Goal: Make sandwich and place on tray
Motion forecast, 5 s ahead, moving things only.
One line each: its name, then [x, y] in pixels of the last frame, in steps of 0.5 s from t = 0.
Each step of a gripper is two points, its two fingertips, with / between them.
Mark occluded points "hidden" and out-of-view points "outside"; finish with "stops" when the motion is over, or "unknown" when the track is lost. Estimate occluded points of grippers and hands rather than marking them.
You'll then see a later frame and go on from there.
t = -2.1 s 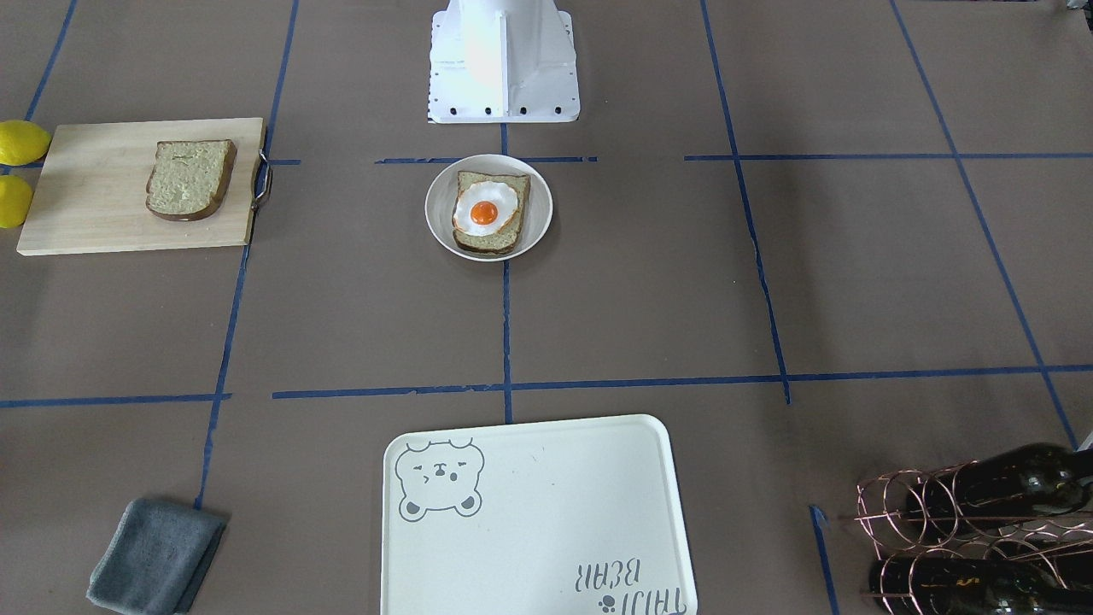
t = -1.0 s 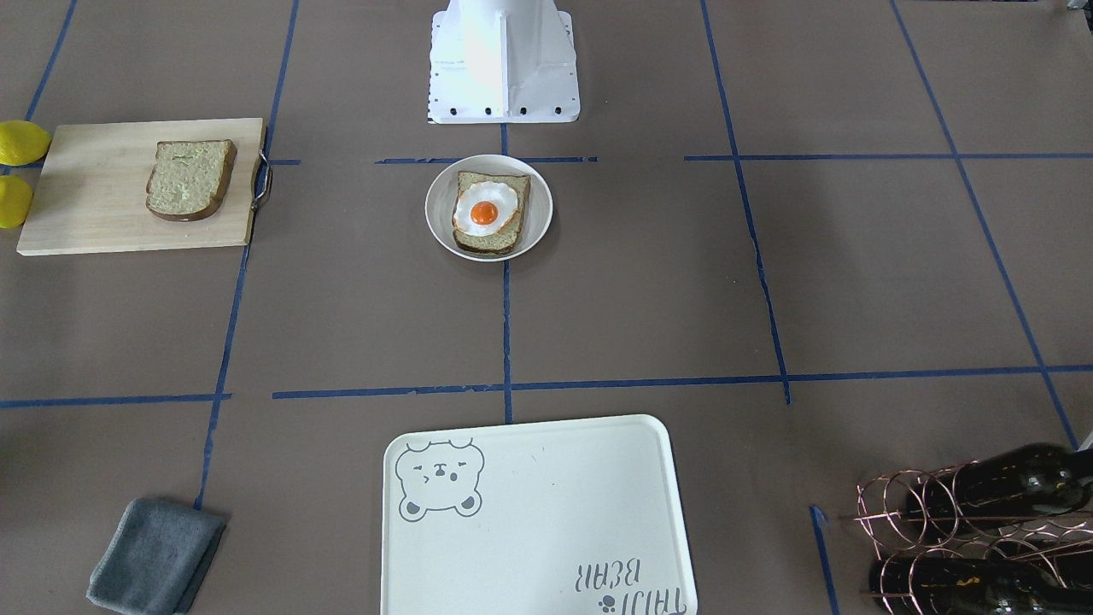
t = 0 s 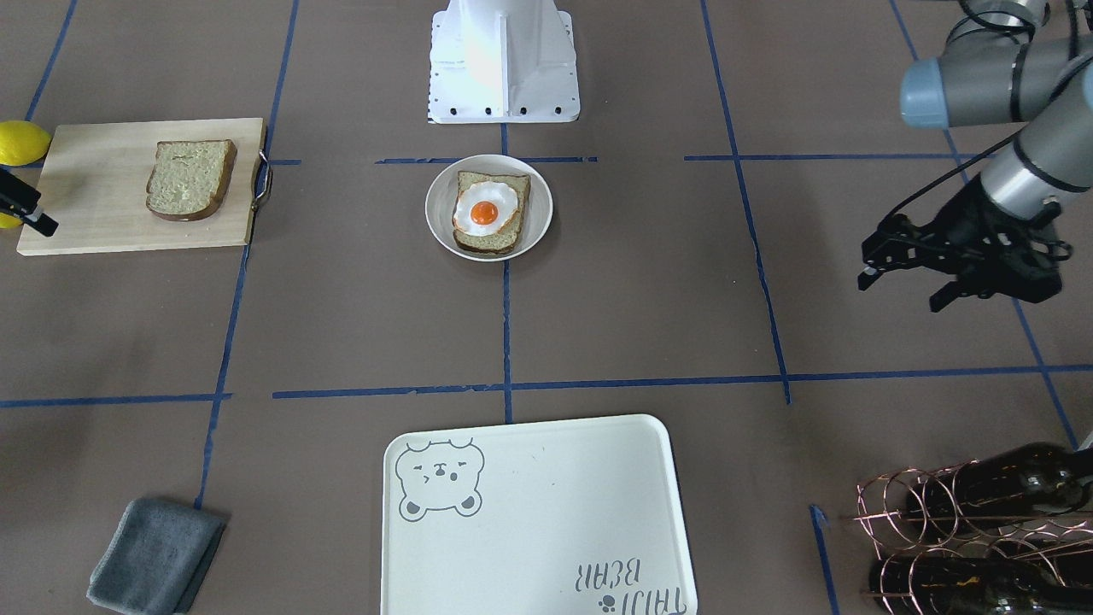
robot's left gripper: [927, 306]/[861, 286] [804, 284]/[743, 269] [766, 276]/[707, 261] stops
robot's right gripper: [53, 232]/outside [144, 189]/[92, 192] [177, 176]/[126, 177] [183, 180]/[132, 181] [181, 185]/[146, 186] [171, 185]/[150, 185] [166, 184]/[148, 184] [165, 183]/[148, 183] [166, 182]/[148, 182] [158, 180]/[141, 180] [153, 182]/[147, 182]

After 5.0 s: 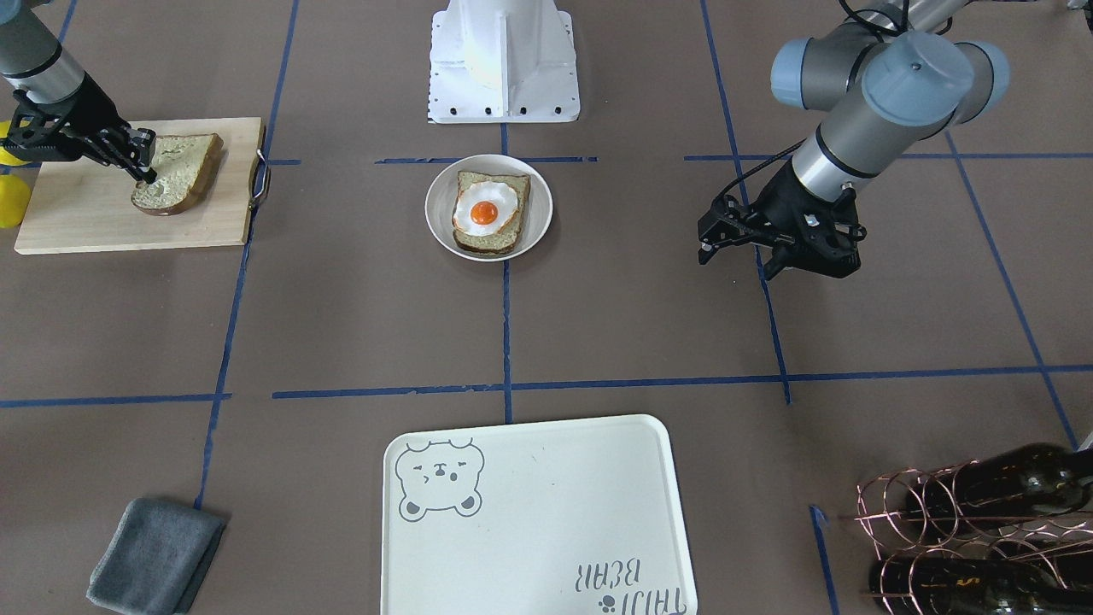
plain bread slice: [178, 173] [194, 171] [202, 166] [249, 174] [322, 191] [420, 190] [488, 183] [488, 193] [487, 202] stops
robot's left gripper: [761, 276]/[701, 261] [760, 275]/[701, 260] [759, 276]/[700, 261] [750, 281]/[692, 266] [726, 273]/[667, 260] [709, 264]/[650, 252] [704, 262]/[646, 250] [704, 262]/[645, 250] [700, 261]/[642, 250] [651, 241]/[597, 231] [592, 213]/[553, 207]
robot's right gripper: [153, 182]/[147, 182] [160, 179]/[154, 179] [167, 164]/[165, 164] [179, 165]/[177, 165] [260, 189]/[258, 191] [400, 195]/[397, 195] [462, 180]/[459, 180] [458, 190]/[455, 190] [455, 205]/[451, 205] [460, 206]/[428, 211] [433, 211]/[382, 218]

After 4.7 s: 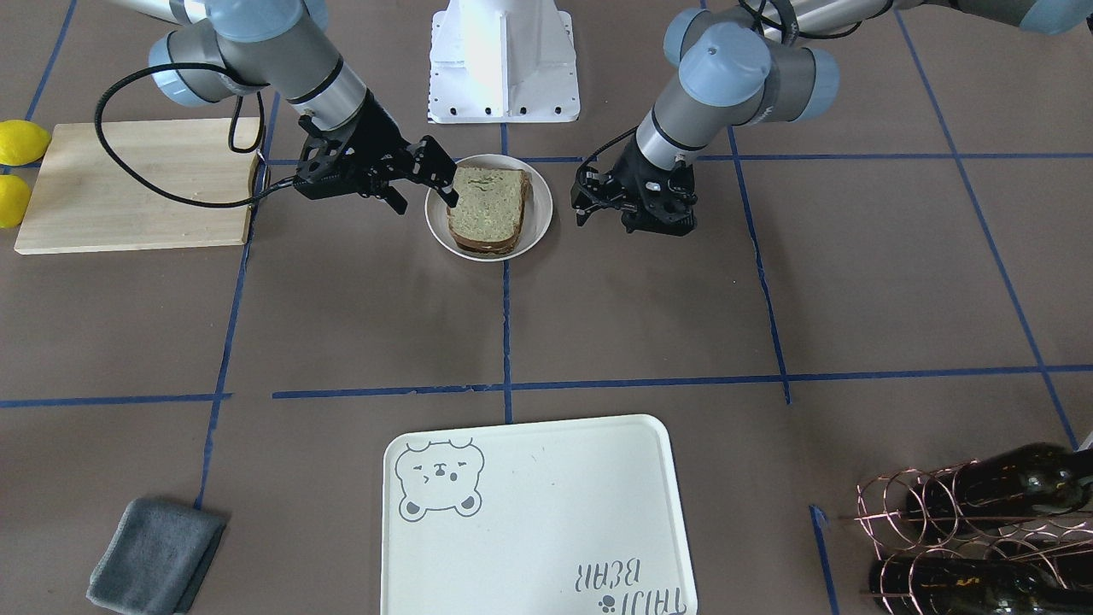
plain bread slice: [487, 205] [487, 205] [487, 205] [487, 205] [487, 205] [490, 249] [493, 298] [497, 348] [525, 427] [555, 508] [557, 539]
white round plate: [488, 207] [488, 207] [488, 207] [488, 207] [488, 207] [494, 250] [499, 299] [505, 348] [529, 423] [554, 500] [557, 530]
bread slice with fried egg: [488, 212] [488, 212] [488, 212] [488, 212] [488, 212] [494, 255] [501, 303] [507, 351] [527, 421] [548, 493] [552, 520]
robot's left gripper: [625, 229]/[577, 221] [576, 208]/[540, 202] [561, 209]/[531, 205] [549, 208]/[539, 207] [546, 209]/[541, 208] [546, 210]/[543, 210] [568, 244]/[566, 244] [565, 312]/[563, 313] [576, 396]/[575, 398] [585, 450]/[584, 452] [582, 458]/[581, 460]
robot's right gripper: [453, 206]/[410, 213] [422, 217]/[371, 223] [408, 224]/[357, 230] [402, 224]/[352, 229] [386, 224]/[335, 229] [355, 238]/[305, 242] [273, 278]/[209, 285] [186, 299]/[106, 310] [99, 296]/[13, 310] [72, 287]/outside [59, 286]/outside

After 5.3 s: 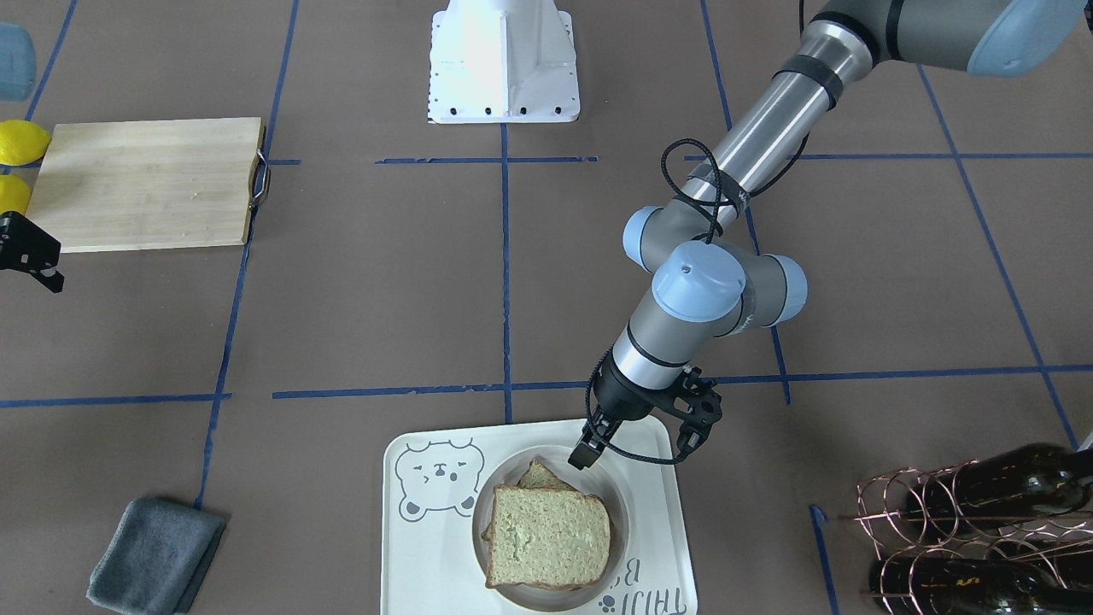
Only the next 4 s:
robot's left gripper: [586, 445]/[576, 461] [663, 400]/[631, 437] [792, 359]/[744, 385] [970, 333]/[904, 340] outside/[1028, 289] outside outside stops
robot's right gripper: [57, 286]/outside [53, 287]/outside [16, 281]/outside outside outside outside outside outside outside

